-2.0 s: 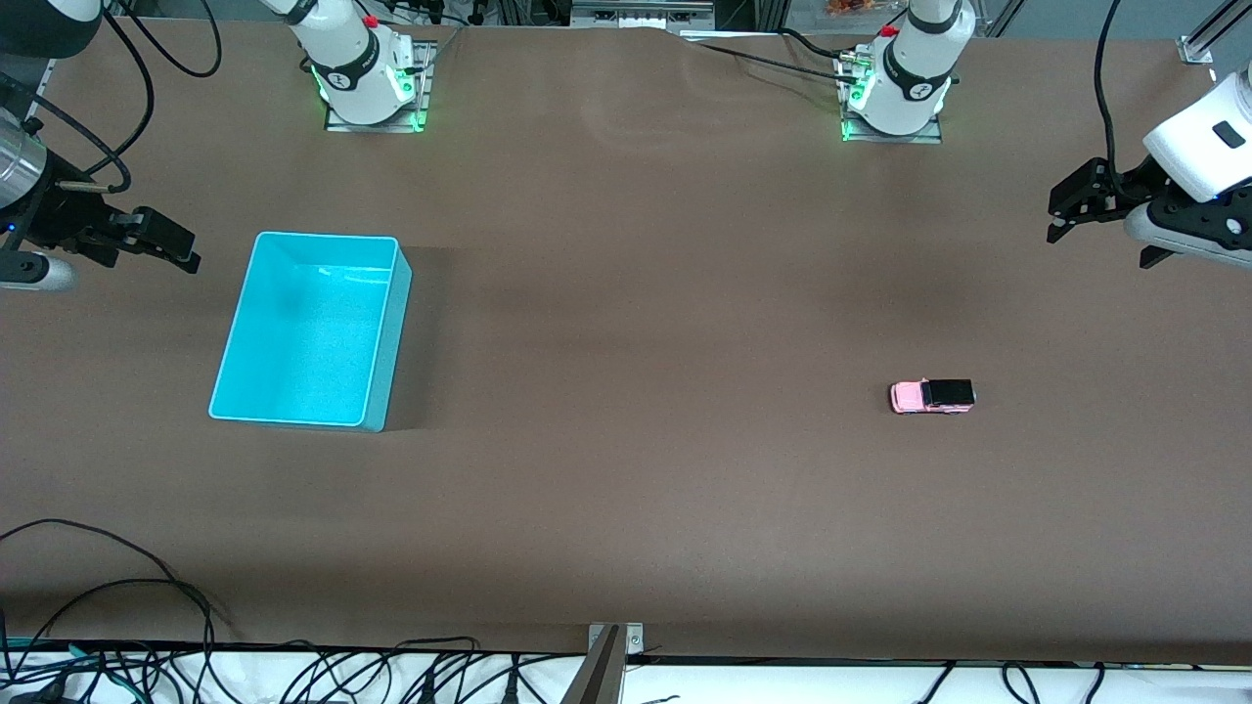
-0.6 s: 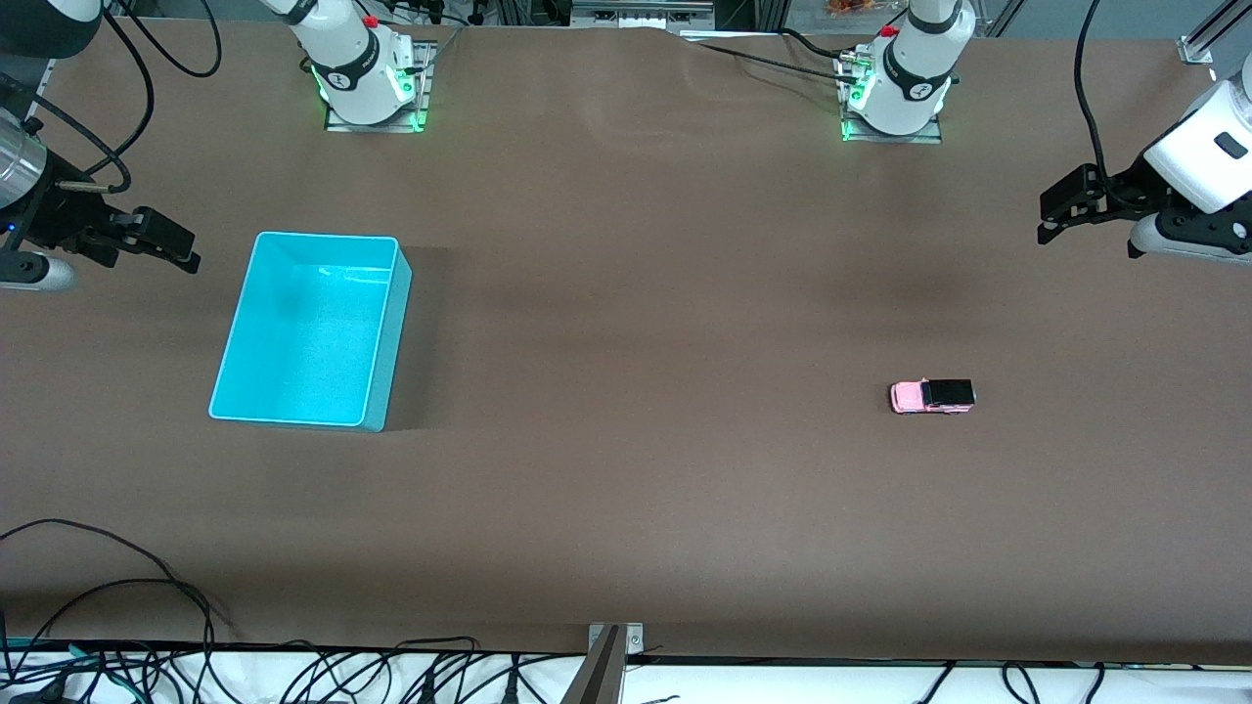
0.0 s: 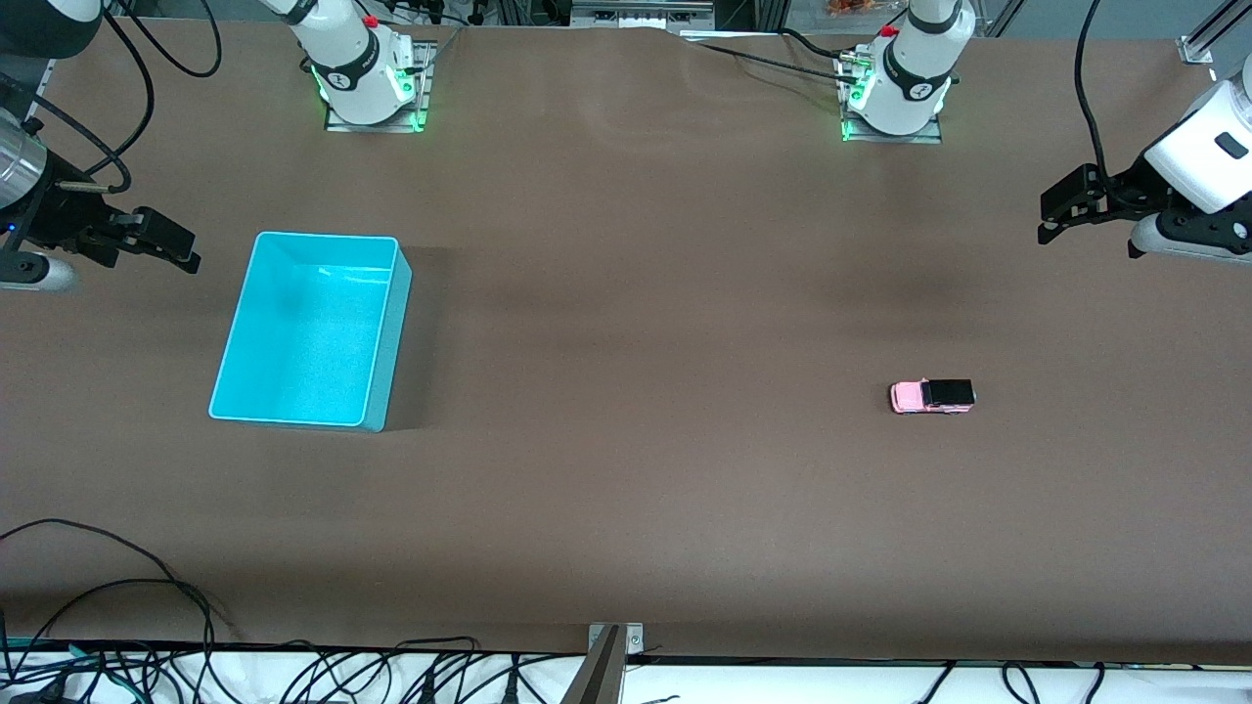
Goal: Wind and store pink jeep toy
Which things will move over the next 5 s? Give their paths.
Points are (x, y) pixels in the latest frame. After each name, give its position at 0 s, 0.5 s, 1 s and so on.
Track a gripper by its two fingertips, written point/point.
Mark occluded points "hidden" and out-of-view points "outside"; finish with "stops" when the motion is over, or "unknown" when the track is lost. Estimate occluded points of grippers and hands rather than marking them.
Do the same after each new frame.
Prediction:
robot's left gripper: (1044, 236)/(1126, 249) (1044, 236)/(1126, 249) (1044, 236)/(1126, 249) (1044, 236)/(1126, 249) (1037, 240)/(1118, 253) (1023, 252)/(1101, 266) (995, 287)/(1066, 300) (985, 291)/(1047, 323) (976, 317)/(1018, 364) (965, 354)/(984, 408) (943, 367)/(954, 418)

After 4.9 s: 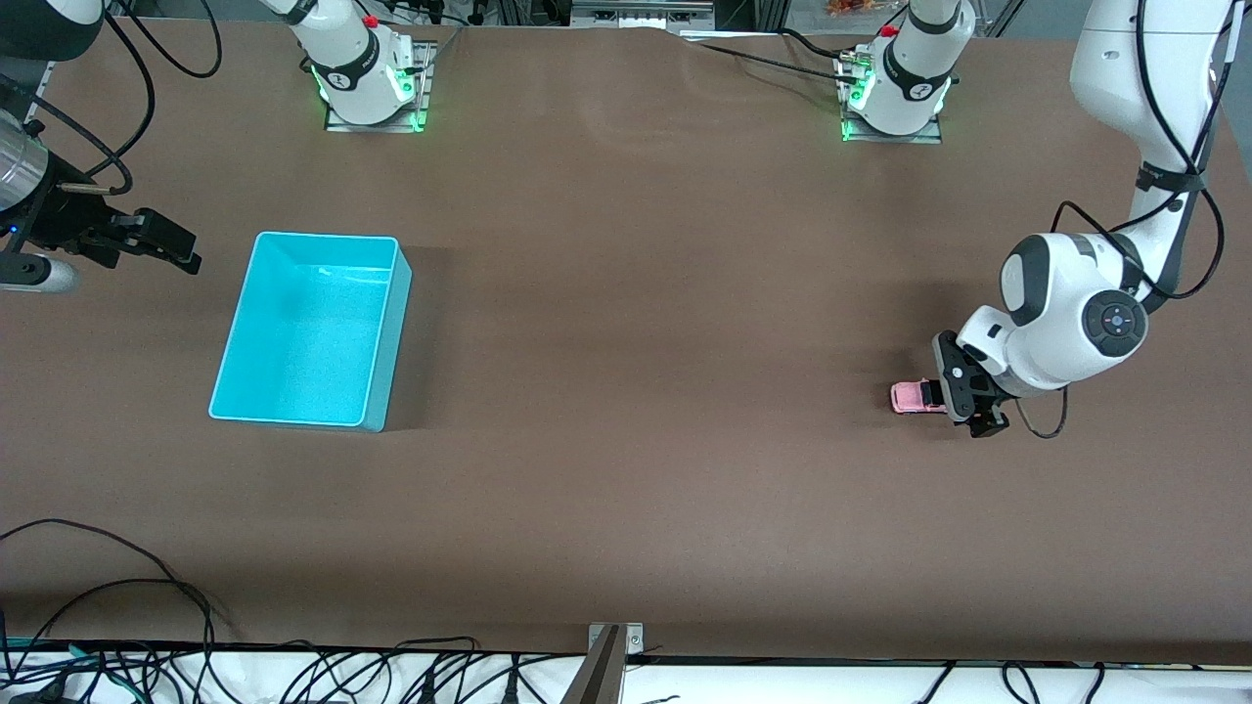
pink toy jeep: (933, 397) (933, 397) (930, 394) (929, 393) (945, 393) (997, 396) (1056, 399) (1065, 399) (1073, 399) (1028, 397) (914, 393)
robot's left gripper: (947, 369)/(959, 421) (939, 366)/(946, 416) (932, 380)/(934, 408) (931, 381)/(933, 407) (941, 381)/(943, 408) (1007, 385)/(1009, 412) (1059, 389)/(1061, 415) (1087, 390)/(1090, 416) (1112, 376)/(1120, 425) (1164, 385)/(1178, 442) (1157, 384)/(1190, 444)

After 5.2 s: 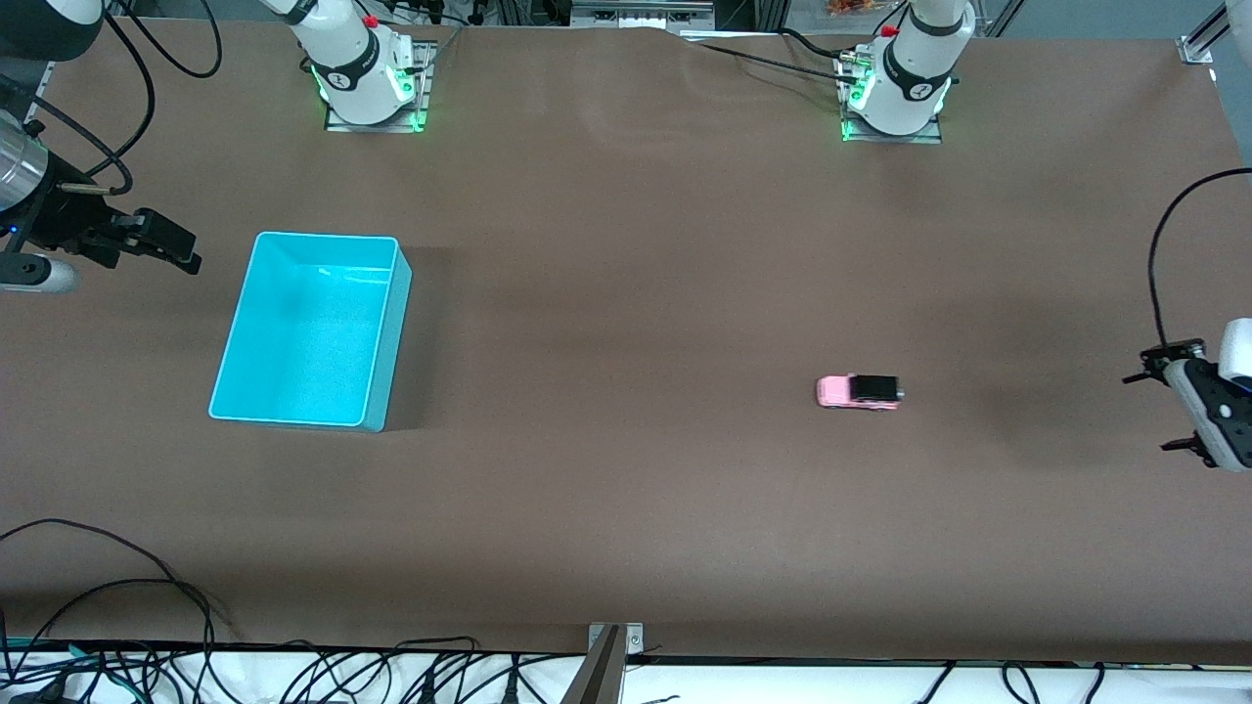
pink toy jeep: (859, 391) (667, 381) (502, 372) (442, 367) (430, 366) (430, 366) (430, 366) (430, 366) (430, 366) (432, 366) (386, 353)
robot's left gripper: (1129, 382)/(1164, 442) (1045, 358)/(1086, 416) (984, 332)/(1035, 384) (990, 331)/(1044, 380) (987, 322)/(1049, 360) (973, 319)/(1042, 353) (1014, 303)/(1091, 323) (1030, 269)/(1106, 278) (1032, 269)/(1109, 277) (1037, 267)/(1116, 275) (1044, 264)/(1124, 272)
robot's right gripper: (119, 261)/(193, 266) (119, 261)/(193, 267) (119, 261)/(193, 267) (119, 261)/(193, 267) (160, 273)/(233, 272) (259, 325)/(317, 287) (356, 375)/(374, 319) (405, 391)/(415, 337) (420, 389)/(428, 340) (435, 379)/(438, 352) (386, 371)/(392, 340)

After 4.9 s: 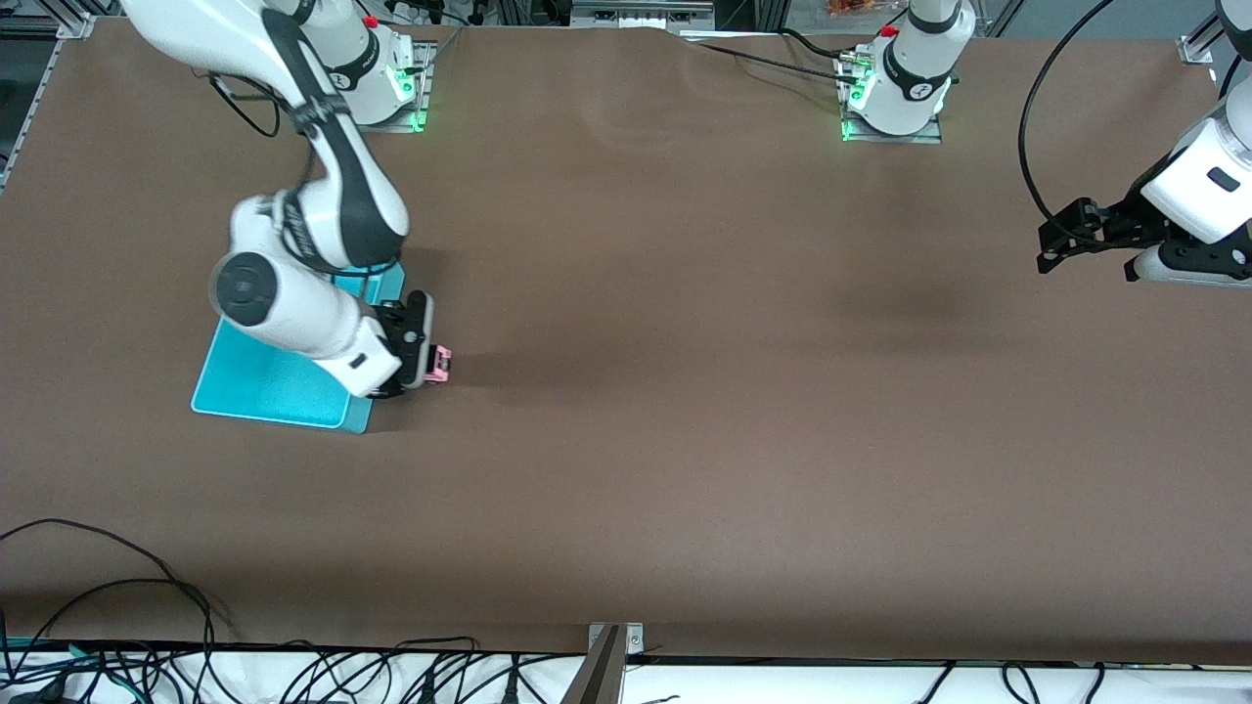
pink toy jeep: (413, 362) (280, 319) (291, 307) (301, 301) (311, 295) stops
robot's right gripper: (411, 378)/(416, 348) (274, 333)/(281, 299) (291, 320)/(296, 290) (317, 304)/(321, 278) (315, 317)/(322, 270) (272, 342)/(291, 287) (206, 325)/(260, 284) (152, 294)/(223, 281) (109, 276)/(187, 271) (113, 222)/(192, 225) (118, 214)/(195, 217)

